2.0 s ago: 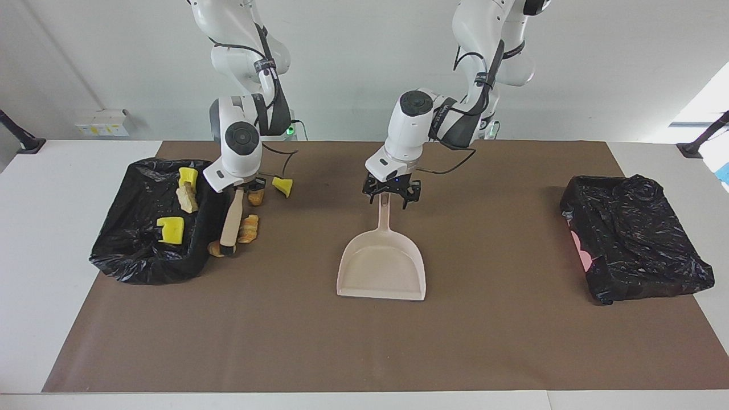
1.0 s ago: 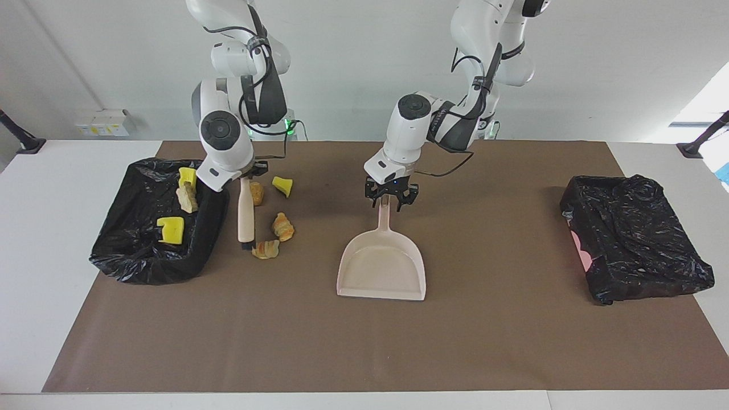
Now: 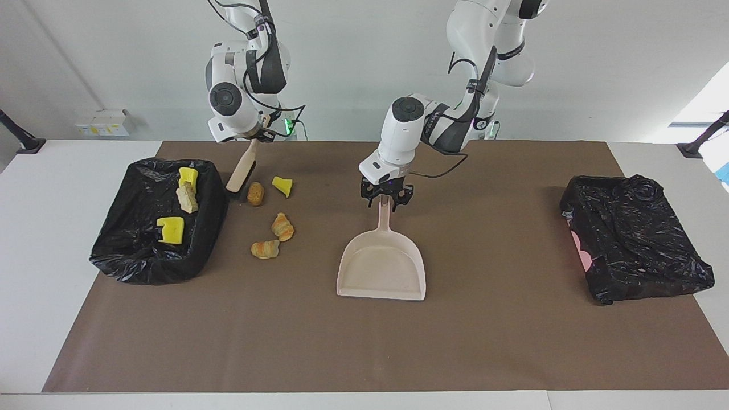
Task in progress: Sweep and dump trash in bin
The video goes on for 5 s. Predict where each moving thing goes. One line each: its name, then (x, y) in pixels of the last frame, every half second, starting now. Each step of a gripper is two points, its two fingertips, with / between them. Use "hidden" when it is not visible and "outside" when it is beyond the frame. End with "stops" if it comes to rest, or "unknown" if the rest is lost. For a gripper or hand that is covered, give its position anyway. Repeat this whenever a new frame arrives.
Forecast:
beige hand brush: (241, 170) (256, 172) (270, 174) (288, 191) (304, 205) (290, 211) (245, 221) (242, 224) (280, 224) (322, 219) (356, 214)
pale pink dustpan: (382, 259) (388, 263) (394, 268) (420, 259) (412, 241) (404, 230) (399, 230) (395, 228) (390, 223) stops
yellow sponge piece: (282, 186) (284, 187) (286, 189) (306, 200) (321, 209) (323, 213) (321, 212) (321, 212) (322, 212) (336, 207) (353, 204)
brown oval bread roll: (255, 194) (264, 196) (272, 199) (295, 211) (316, 226) (323, 231) (323, 231) (323, 231) (325, 231) (352, 218) (378, 205)
golden croissant: (282, 227) (282, 227) (282, 227) (293, 229) (307, 245) (316, 251) (316, 251) (316, 251) (323, 251) (342, 250) (371, 249)
small striped croissant: (265, 248) (265, 248) (265, 248) (265, 248) (265, 248) (265, 248) (265, 248) (265, 248) (298, 245) (338, 232) (372, 223)
robot's left gripper: (370, 206)/(392, 210) (377, 209)/(387, 211) (408, 213)/(418, 217) (457, 211)/(466, 218) (463, 206)/(469, 214) (448, 195)/(453, 203) (444, 194)/(450, 202) (440, 194)/(446, 202) stops
robot's right gripper: (256, 137)/(264, 139) (279, 137)/(286, 140) (290, 146)/(296, 149) (303, 168)/(310, 171) (321, 185)/(328, 188) (302, 182)/(310, 184) (249, 188)/(257, 189) (241, 193)/(250, 193) (275, 194)/(283, 193) (317, 188)/(325, 187) (352, 184)/(359, 182)

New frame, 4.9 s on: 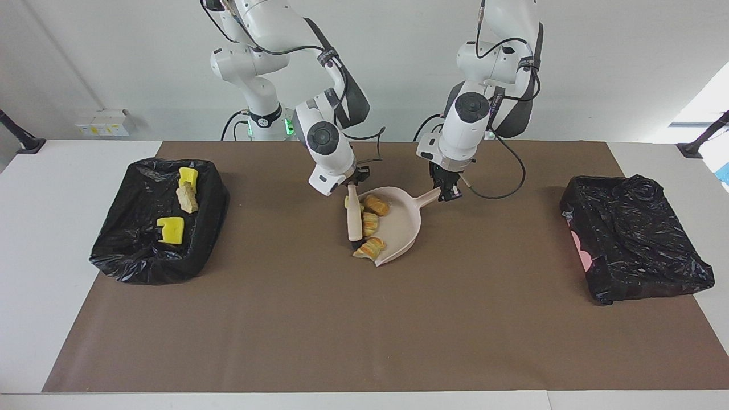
beige hand brush: (354, 215) (367, 210) (335, 207) (319, 221) (339, 224) (362, 217) (356, 207) (346, 190) (361, 176) (378, 167) (392, 170)
pale pink dustpan: (390, 223) (393, 224) (393, 225) (394, 226) (394, 227) (395, 227) (397, 229) (413, 234) (444, 241) (483, 247) (529, 231)
yellow sponge piece: (352, 204) (357, 204) (354, 220) (353, 223) (363, 219) (377, 216) (383, 218) (395, 228) (422, 240) (455, 249) (495, 240)
brown oval bread roll: (376, 205) (387, 203) (388, 205) (388, 205) (388, 205) (392, 206) (396, 208) (408, 215) (430, 224) (458, 230) (493, 217)
golden croissant: (369, 248) (381, 252) (384, 254) (385, 255) (386, 255) (388, 256) (394, 260) (418, 267) (458, 277) (509, 283) (566, 267)
small striped croissant: (369, 223) (386, 223) (388, 224) (388, 225) (389, 226) (395, 228) (403, 231) (420, 236) (449, 243) (486, 248) (526, 232)
robot's left gripper: (436, 192)/(441, 200) (438, 192)/(443, 201) (439, 193)/(444, 201) (439, 193)/(445, 201) (439, 193)/(445, 201) (439, 193)/(445, 200) (439, 192)/(446, 200) (442, 194)/(450, 200) (467, 196)/(477, 202) (491, 189)/(503, 193) (516, 169)/(529, 171)
robot's right gripper: (347, 185)/(355, 184) (360, 178)/(368, 176) (329, 174)/(337, 173) (307, 187)/(315, 186) (323, 199)/(331, 197) (356, 184)/(363, 181) (337, 180)/(345, 177) (323, 156)/(331, 153) (342, 140)/(350, 139) (370, 138)/(378, 138) (384, 144)/(391, 143)

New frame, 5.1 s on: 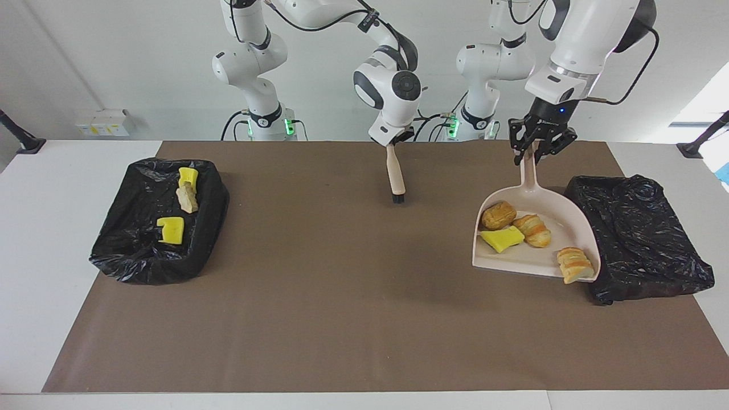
pale pink dustpan: (535, 229) (610, 215) (650, 198) (650, 186) (650, 179) (665, 183) (680, 191) (675, 207) (651, 227) (594, 239) (507, 237)
yellow sponge piece: (501, 238) (581, 231) (627, 215) (623, 202) (609, 202) (604, 215) (606, 222) (607, 230) (608, 235) hidden (609, 233)
brown oval bread roll: (498, 215) (571, 207) (617, 192) (617, 183) (611, 182) (613, 190) (610, 202) (604, 210) stops
golden croissant: (574, 264) (653, 244) (688, 222) (683, 215) (669, 237) (667, 265) stops
small striped croissant: (532, 230) (603, 216) (644, 198) (646, 189) (634, 198) (627, 219) (627, 232) (629, 237) hidden (629, 237) (629, 237)
robot's left gripper: (519, 163)/(533, 165) (574, 149)/(586, 149) (619, 131)/(629, 129) (639, 125)/(652, 125) (661, 115)/(675, 117) (690, 114)/(706, 116) (724, 116)/outside (721, 139)/outside (680, 159)/(698, 163) (594, 172)/(610, 174) (494, 168)/(507, 170)
robot's right gripper: (385, 145)/(393, 144) (389, 148)/(396, 148) (386, 148)/(397, 148) (381, 143)/(408, 143) (368, 148)/(398, 148) (347, 157)/(381, 157) (311, 175)/(345, 172) (269, 185)/(306, 181) (213, 194)/(252, 186) (187, 193)/(226, 188) (166, 179)/(207, 177)

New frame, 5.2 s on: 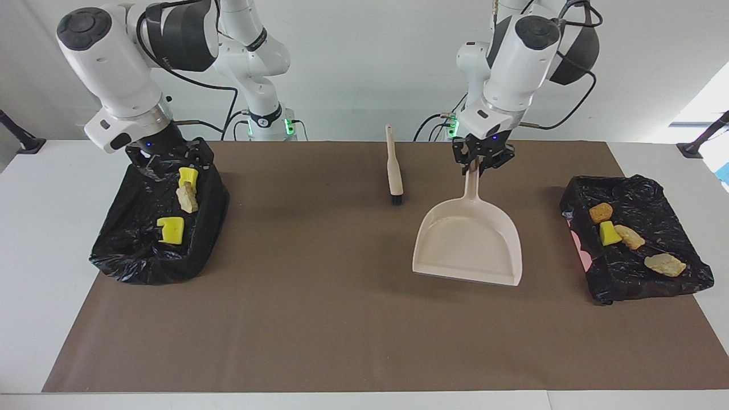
pale pink dustpan: (468, 236) (415, 250) (383, 257) stops
robot's left gripper: (464, 174)/(477, 175) (404, 196)/(416, 198) (380, 204)/(391, 206) (373, 204)/(390, 206) (383, 209)/(413, 208) (443, 214)/(473, 209) (512, 198)/(543, 195) (545, 192)/(579, 188) (567, 176)/(605, 171) (578, 143)/(619, 139) (578, 141)/(619, 136)
robot's right gripper: (164, 175)/(205, 174) (165, 161)/(204, 162) stops

